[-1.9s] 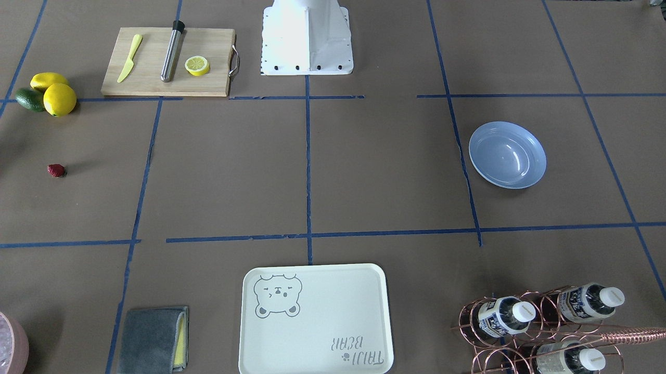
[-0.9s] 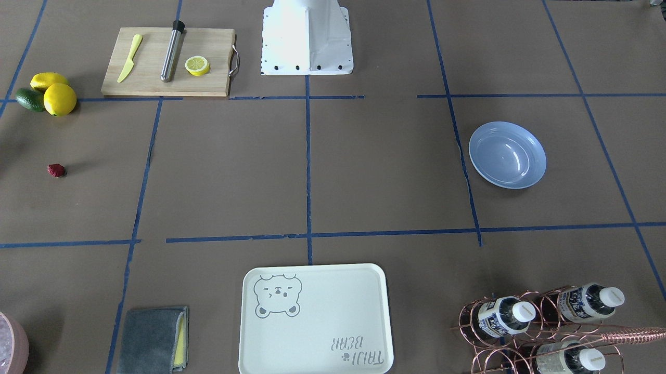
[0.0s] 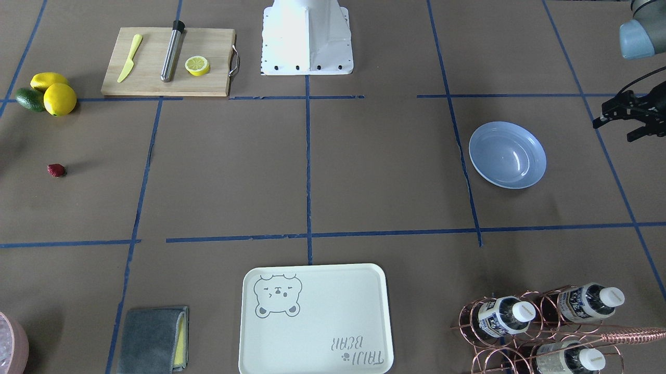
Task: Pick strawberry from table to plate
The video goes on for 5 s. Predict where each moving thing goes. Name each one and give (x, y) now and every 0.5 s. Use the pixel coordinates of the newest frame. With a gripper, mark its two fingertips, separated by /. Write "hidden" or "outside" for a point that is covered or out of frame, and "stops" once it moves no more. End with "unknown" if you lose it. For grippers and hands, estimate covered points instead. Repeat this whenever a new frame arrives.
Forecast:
light blue plate: (507, 155) (507, 155) (507, 155) (497, 155) (469, 154) (441, 154) (378, 154) (314, 155) (308, 154) stops
robot's left gripper: (627, 138)/(595, 126) (582, 152)/(554, 142) (564, 156)/(539, 147) (547, 158)/(530, 152) (533, 155)/(531, 154) (478, 152)/(477, 152) (367, 145)/(366, 145) (346, 147)/(344, 147) (345, 147)/(343, 147) (345, 145)/(338, 144) (351, 142)/(329, 140)
robot's right gripper: outside outside outside outside outside outside outside outside outside outside (46, 150)/(10, 157)

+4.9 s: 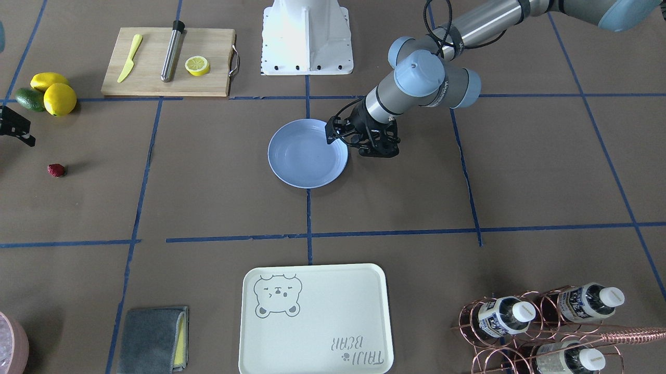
red strawberry: (56, 170) (56, 170) (56, 170) (56, 170) (59, 170) (90, 166) (189, 156) (271, 148) (291, 149) (308, 151) (306, 153)
robot's left gripper: (351, 142)/(329, 140) (353, 144)/(329, 142) (356, 145)/(331, 143) (357, 145)/(332, 142) (357, 145)/(332, 143) (358, 142)/(333, 139) (392, 133)/(367, 128) (426, 129)/(402, 125) stops
robot's right gripper: (34, 145)/outside (67, 160)/(32, 165) (78, 165)/(45, 170) (75, 171)/(47, 175) (67, 174)/(53, 176) (88, 173)/(76, 175) (194, 167)/(183, 168) (293, 152)/(283, 152) (321, 156)/(310, 155) (315, 157)/(304, 155) (314, 159)/(302, 157)

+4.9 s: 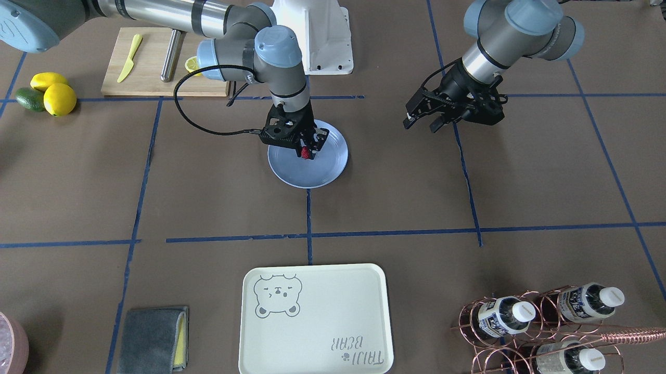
robot's left gripper: (431, 130)/(406, 126) (430, 130)/(406, 126) (440, 131)/(416, 127) (473, 136)/(448, 131) (538, 139)/(509, 131) (616, 127)/(582, 116) outside/(636, 104) outside/(647, 102) outside/(645, 89) outside/(649, 81) outside/(649, 82)
robot's right gripper: (314, 158)/(303, 156) (318, 160)/(294, 155) (297, 145)/(264, 140) (217, 133)/(181, 130) (133, 137)/(92, 137) (23, 141)/outside outside outside outside outside outside

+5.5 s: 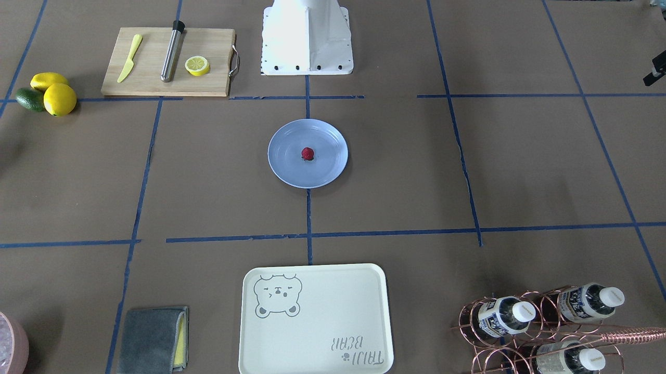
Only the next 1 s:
robot's left gripper: outside/(647, 84) outside/(651, 93) outside/(656, 95)

